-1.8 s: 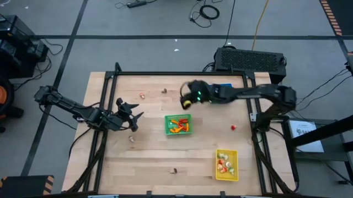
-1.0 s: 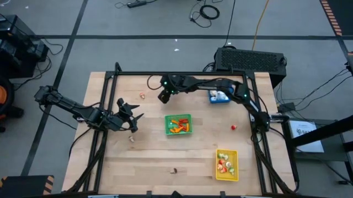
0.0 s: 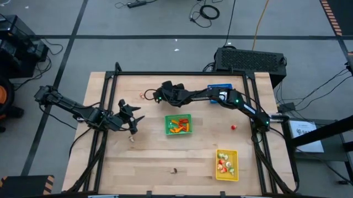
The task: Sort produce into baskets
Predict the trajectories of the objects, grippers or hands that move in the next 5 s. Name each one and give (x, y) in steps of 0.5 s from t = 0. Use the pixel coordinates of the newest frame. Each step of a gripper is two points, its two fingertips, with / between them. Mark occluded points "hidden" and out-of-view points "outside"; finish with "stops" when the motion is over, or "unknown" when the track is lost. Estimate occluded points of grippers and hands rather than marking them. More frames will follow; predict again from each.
robot's right gripper: (163, 88)/(169, 86) (164, 91)/(170, 89) (165, 92)/(169, 91) (156, 93)/(157, 92) (162, 87)/(165, 85) (159, 88)/(164, 84) (160, 88)/(164, 86) (160, 89)/(163, 87) (159, 87)/(163, 84) (158, 96)/(163, 91) (158, 93)/(165, 90)

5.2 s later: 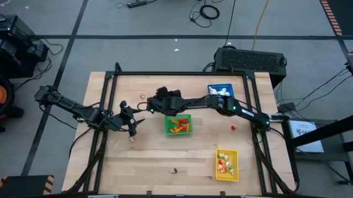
brown-capped mushroom with white stem: hidden (164, 89) hidden hidden (162, 80) (160, 78) (159, 77) (159, 78) hidden hidden hidden
robot's left gripper: (142, 111)/(145, 119) (142, 111)/(145, 119) (142, 111)/(145, 119) (142, 111)/(145, 119) (143, 111)/(146, 119) (142, 111)/(145, 119) (143, 112)/(146, 120) (140, 105)/(144, 112) (138, 98)/(144, 103) (153, 82)/(158, 85) (155, 79)/(161, 82)
robot's right gripper: (159, 91)/(166, 90) (162, 92)/(168, 91) (160, 91)/(167, 90) (161, 90)/(167, 89) (163, 89)/(166, 89) (162, 93)/(162, 93) (157, 92)/(157, 92) (166, 79)/(166, 79) (167, 72)/(167, 72) (183, 69)/(183, 69) (186, 67)/(186, 67)

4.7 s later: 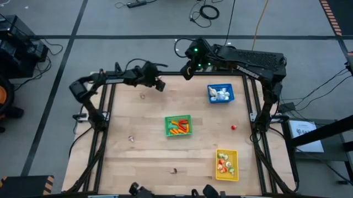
brown-capped mushroom with white stem: hidden hidden hidden hidden hidden hidden (145, 116) (145, 119) (147, 122) (148, 123) (149, 124)
robot's left gripper: (156, 82)/(162, 85) (155, 76)/(161, 80) (156, 78)/(162, 81) (156, 75)/(162, 79) (158, 83)/(160, 84) (150, 105)/(151, 107) (147, 116)/(147, 118) (148, 120)/(147, 122) (149, 123)/(148, 126) (152, 124)/(151, 127) (152, 124)/(150, 128)
robot's right gripper: (185, 66)/(185, 66) (185, 65)/(185, 65) (186, 65)/(186, 65) (187, 64)/(187, 64) (190, 71)/(190, 71) (184, 98)/(184, 98) (157, 125)/(157, 125) (152, 123)/(152, 117) (150, 128)/(150, 118) (150, 127)/(150, 119) (151, 124)/(151, 123)

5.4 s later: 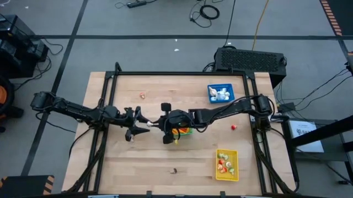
brown-capped mushroom with white stem: (150, 124) hidden hidden hidden hidden hidden hidden hidden hidden (224, 162) (224, 162)
grey-brown mushroom: (131, 139) (131, 139) (131, 139) (131, 139) (131, 139) (131, 139) hidden hidden hidden hidden (125, 133)
robot's left gripper: (152, 124)/(149, 131) (152, 124)/(150, 131) (152, 121)/(151, 129) (152, 119)/(151, 128) (152, 119)/(151, 128) (152, 120)/(151, 128) (149, 130)/(148, 137) (138, 135)/(137, 144) (135, 132)/(135, 140) (138, 126)/(139, 134) (126, 99)/(130, 105)
robot's right gripper: (152, 123)/(152, 123) (166, 121)/(166, 121) (212, 161)/(212, 161) (226, 162)/(226, 162) (228, 159)/(228, 159) (230, 161)/(231, 157) (208, 167)/(209, 160) (184, 161)/(184, 154) (179, 159)/(179, 152) (163, 145)/(164, 138) (134, 127)/(136, 122)

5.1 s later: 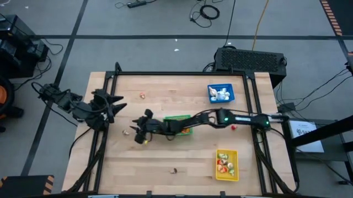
green basket of carrots: (178, 125) (182, 125) (184, 124) stops
robot's left gripper: (124, 98)/(128, 104) (124, 98)/(127, 105) (124, 98)/(128, 104) (124, 97)/(128, 103) (125, 98)/(129, 105) (125, 98)/(130, 105) (125, 98)/(130, 105) (126, 103)/(129, 110) (125, 123)/(128, 131) (121, 126)/(123, 134) (127, 126)/(128, 134)
robot's right gripper: (130, 126)/(132, 121) (128, 133)/(129, 128) (128, 134)/(129, 129) (128, 135)/(130, 130) (130, 134)/(131, 130) (132, 134)/(132, 131) (132, 133)/(132, 133) (134, 130)/(134, 130) (147, 130)/(147, 130) (149, 139)/(149, 139) (150, 144)/(150, 144)

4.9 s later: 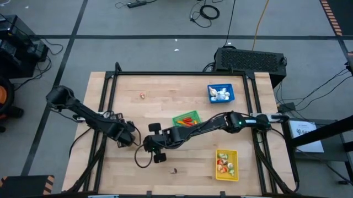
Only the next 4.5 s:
robot's left gripper: (123, 125)/(125, 133) (127, 124)/(129, 132) (125, 123)/(128, 130) (126, 126)/(126, 129) (144, 135)/(144, 138) (160, 149)/(158, 152) (164, 145)/(163, 149) stops
robot's right gripper: (149, 143)/(149, 143) (151, 145)/(151, 145) (151, 146)/(151, 146) (154, 147)/(154, 147) (168, 144)/(168, 144) (170, 148)/(170, 148) (166, 155)/(165, 150) (164, 152)/(162, 146) (163, 148)/(162, 143) (163, 146)/(163, 144)

